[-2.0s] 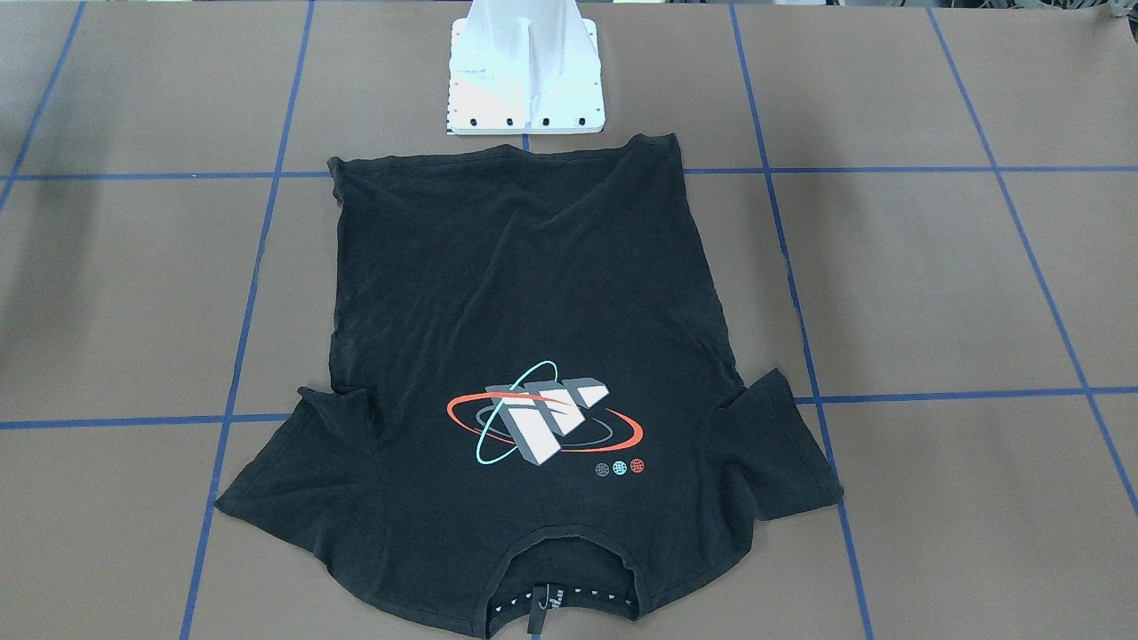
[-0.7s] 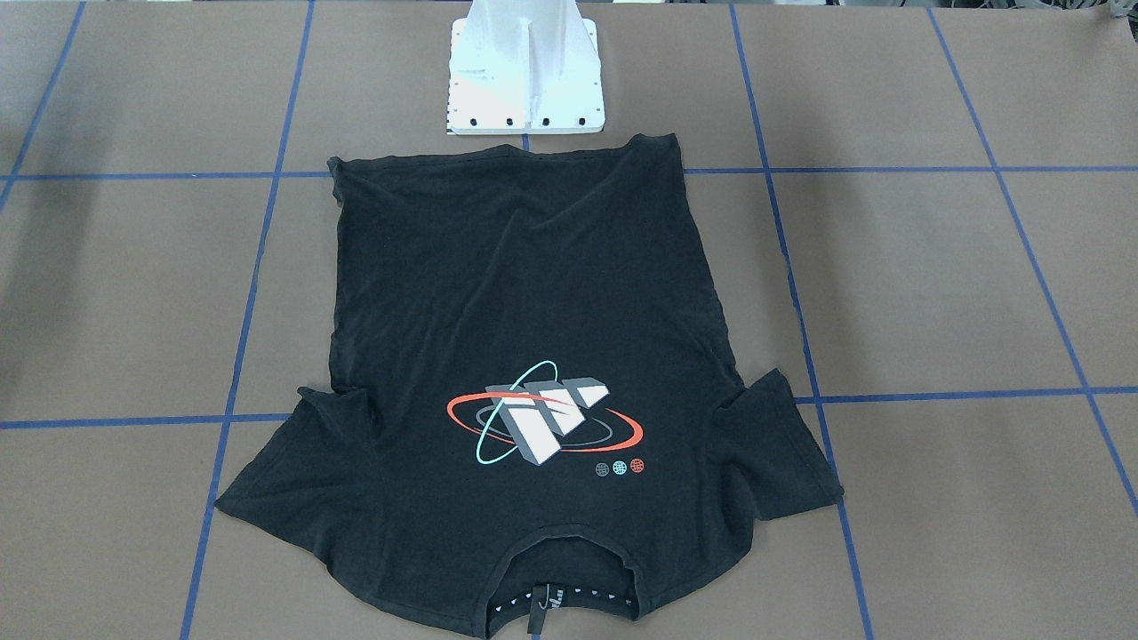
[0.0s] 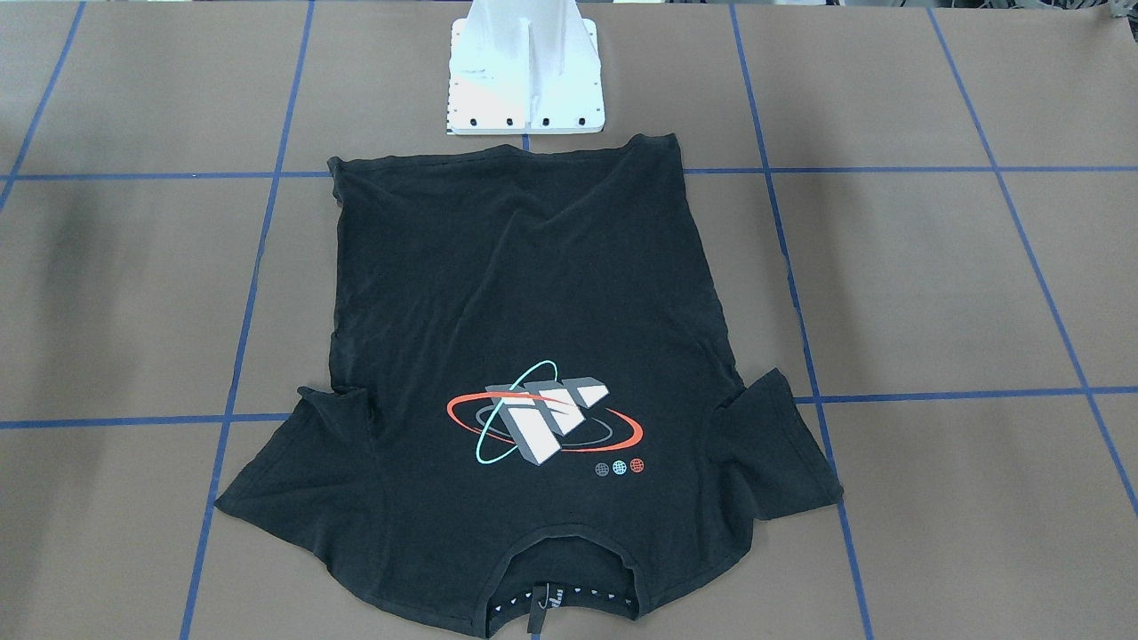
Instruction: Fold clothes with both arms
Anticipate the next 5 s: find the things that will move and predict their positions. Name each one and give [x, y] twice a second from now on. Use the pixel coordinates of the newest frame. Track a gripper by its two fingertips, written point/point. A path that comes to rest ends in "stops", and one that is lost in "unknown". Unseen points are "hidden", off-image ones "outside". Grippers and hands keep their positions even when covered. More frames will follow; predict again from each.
robot's right gripper: outside [104, 414]/[27, 419] [192, 478]/[127, 479] [236, 489]/[181, 488] [243, 503]/[193, 501] [240, 506]/[197, 505] [241, 505]/[202, 504] [225, 507]/[218, 507] [249, 499]/[249, 499] [367, 457]/[366, 457] [437, 448]/[437, 448]

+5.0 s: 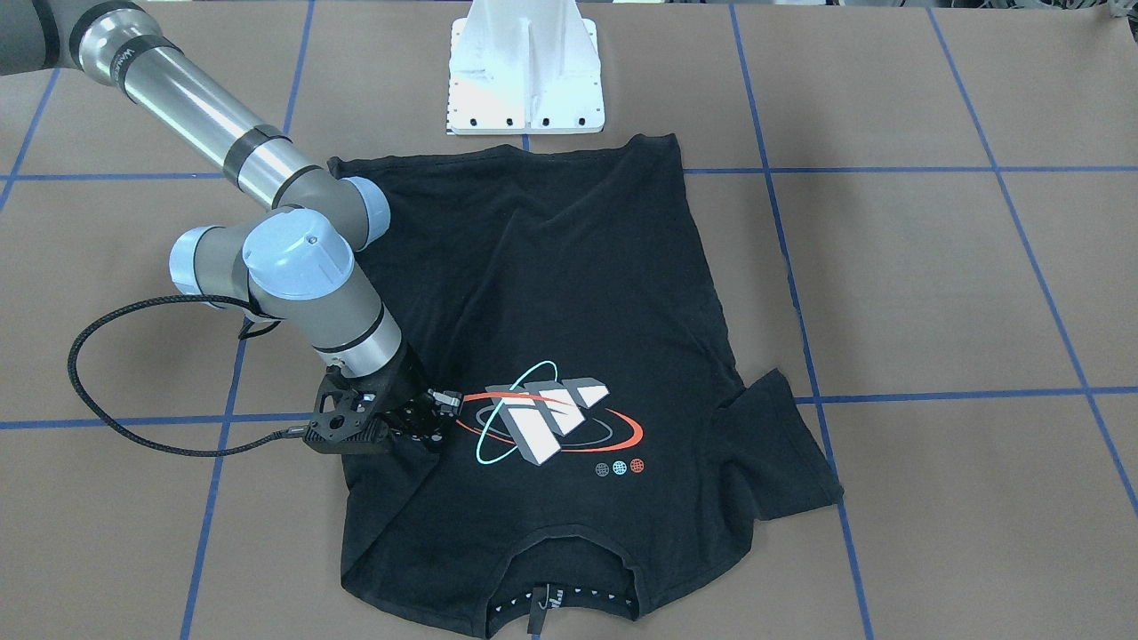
robot's left gripper: outside outside outside outside outside outside/[1110, 285] [1033, 412]/[968, 390] [953, 471]/[896, 452] [883, 480]/[834, 467] [851, 486]/[820, 478] [848, 490]/[820, 483]
robot's right gripper: [437, 449]/[437, 449] [445, 461]/[444, 461] [461, 464]/[460, 464] [472, 471]/[471, 471] [493, 469]/[472, 466] [491, 405]/[433, 401] [421, 305]/[363, 305] [392, 277]/[335, 277] [385, 278]/[329, 278] stops

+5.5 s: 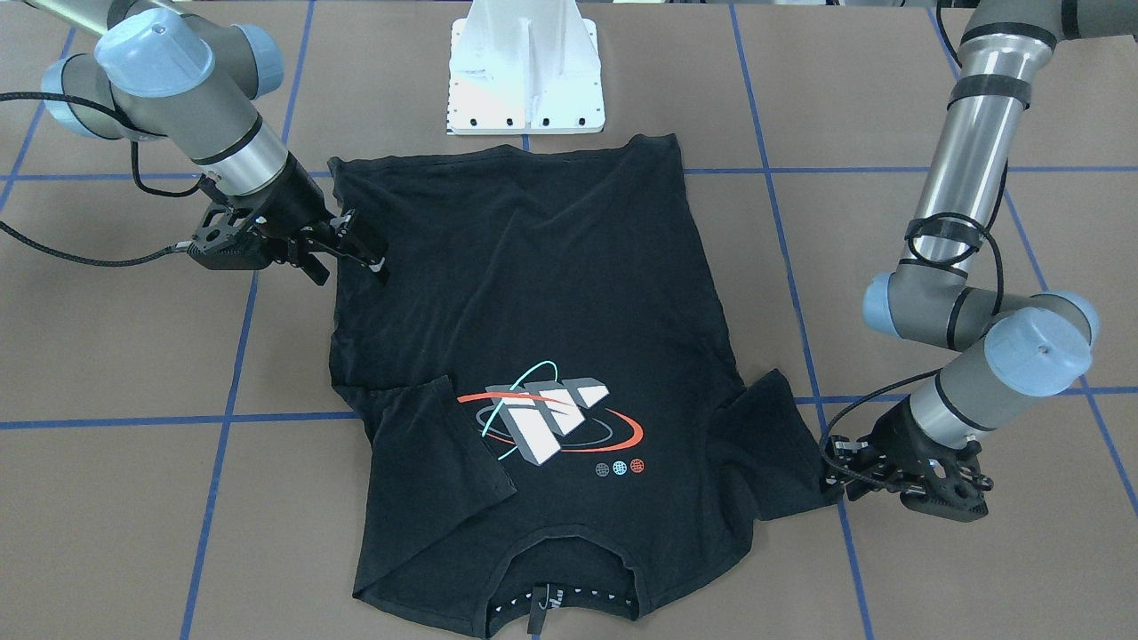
robot's left gripper: [846, 494]/[821, 488] [845, 499]/[823, 494] [837, 499]/[837, 499] [830, 450]/[829, 450] [806, 404]/[806, 404] [717, 397]/[717, 397] [667, 429]/[667, 429] [651, 446]/[651, 446] [651, 450]/[648, 450] [664, 414]/[614, 408] [680, 344]/[630, 331]
robot's right gripper: [384, 284]/[328, 283] [388, 284]/[332, 283] [391, 283]/[335, 282] [394, 281]/[338, 281] [396, 279]/[340, 280] [392, 282]/[336, 282] [391, 284]/[335, 283] [392, 284]/[336, 283] [393, 286]/[337, 285] [392, 282]/[338, 278] [384, 244]/[336, 234]

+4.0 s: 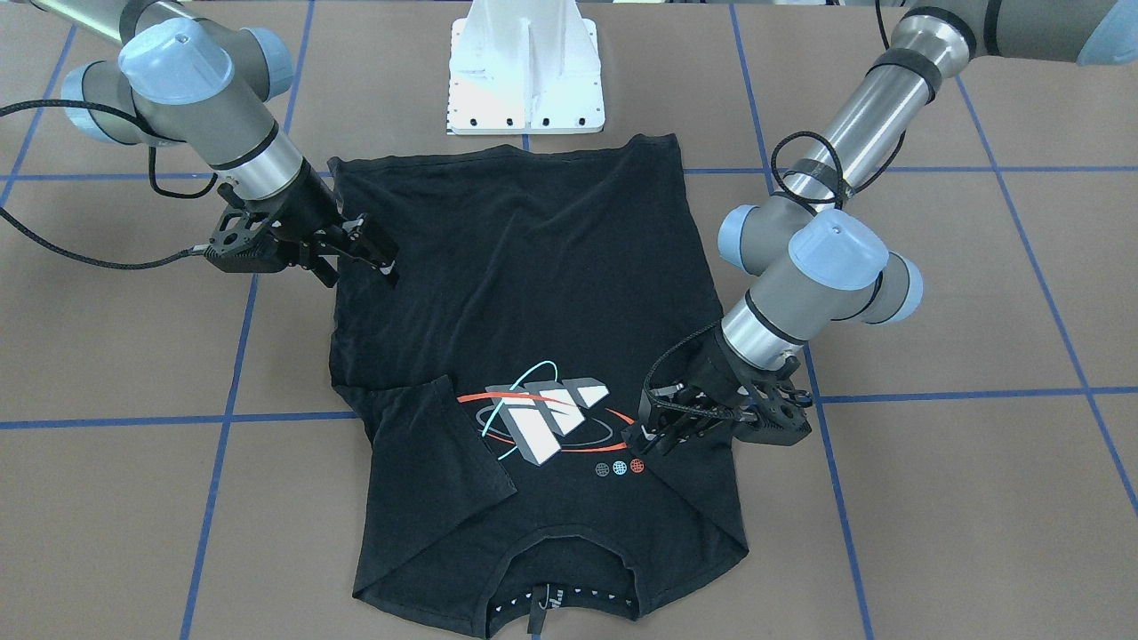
robot's left gripper: [651, 450]/[646, 450] [664, 412]/[613, 405] [681, 342]/[631, 329] [696, 324]/[647, 312] [699, 327]/[650, 317] [700, 331]/[651, 322] [702, 334]/[653, 325] [702, 333]/[653, 324] [703, 323]/[656, 317] [729, 251]/[689, 246] [702, 189]/[663, 193]
robot's right gripper: [393, 286]/[338, 285] [391, 282]/[338, 277] [383, 241]/[336, 231] [365, 186]/[325, 176] [357, 174]/[319, 165] [356, 173]/[322, 165] [356, 173]/[327, 165] [349, 171]/[340, 168] [350, 155]/[348, 155] [353, 124]/[351, 123] [351, 121]/[349, 120]

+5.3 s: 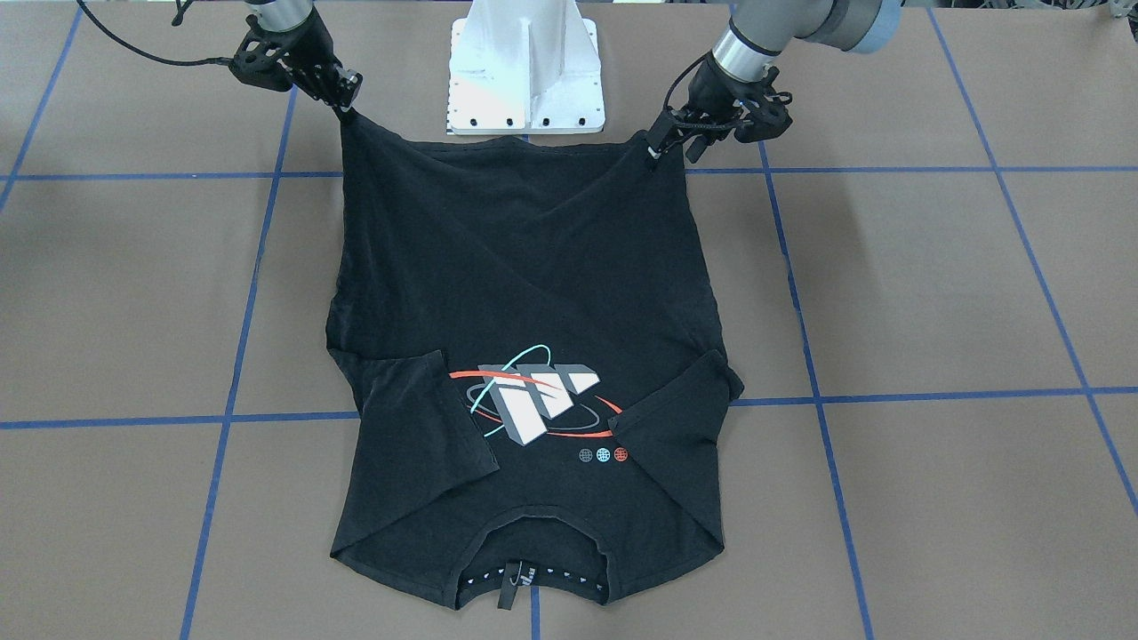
black printed T-shirt: [528, 363] [528, 363] [528, 363] [528, 363] [528, 363] [528, 362] [528, 360] [531, 350] [533, 332] [532, 336] [535, 368]
robot's left gripper: [686, 163]/[647, 170] [686, 144]/[654, 153] [686, 131]/[657, 141] [683, 130]/[656, 139] [686, 136]/[659, 145] [684, 140]/[661, 147] [669, 139]/[669, 139] [684, 107]/[683, 107] [676, 72]/[675, 72] [701, 93]/[700, 93] [747, 186]/[746, 186]
robot's right gripper: [351, 122]/[350, 121] [352, 121]/[351, 121] [353, 121]/[352, 121] [353, 122]/[351, 122] [352, 122]/[351, 122] [352, 122]/[351, 122] [352, 122]/[351, 122] [351, 113]/[350, 112] [346, 91]/[345, 91] [341, 123]/[340, 122] [333, 200]/[331, 200]

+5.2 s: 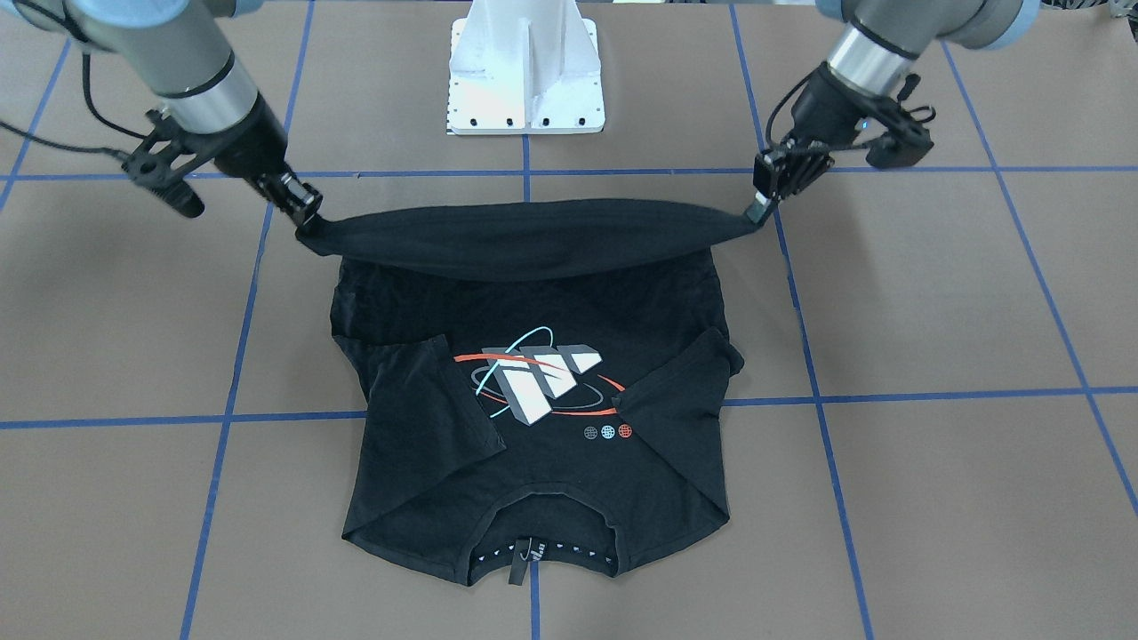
black printed T-shirt: [535, 379] [537, 393] [539, 407] [541, 420] [547, 427] [552, 434] stops
robot's left gripper: [753, 222]/[752, 222] [761, 312]/[761, 312] [793, 382]/[793, 382] [796, 434]/[796, 435] [806, 457]/[806, 458] [808, 481]/[807, 481] [812, 505]/[806, 509] [826, 512]/[808, 525] [830, 511]/[813, 523] [846, 492]/[829, 503] [849, 489]/[832, 501]
robot's right gripper: [314, 229]/[313, 228] [284, 301]/[282, 300] [296, 368]/[295, 367] [307, 417]/[306, 416] [323, 460]/[321, 459] [325, 486]/[323, 485] [327, 503]/[324, 500] [356, 515]/[333, 498] [353, 431]/[328, 414] [379, 324]/[351, 308] [408, 306]/[380, 289]

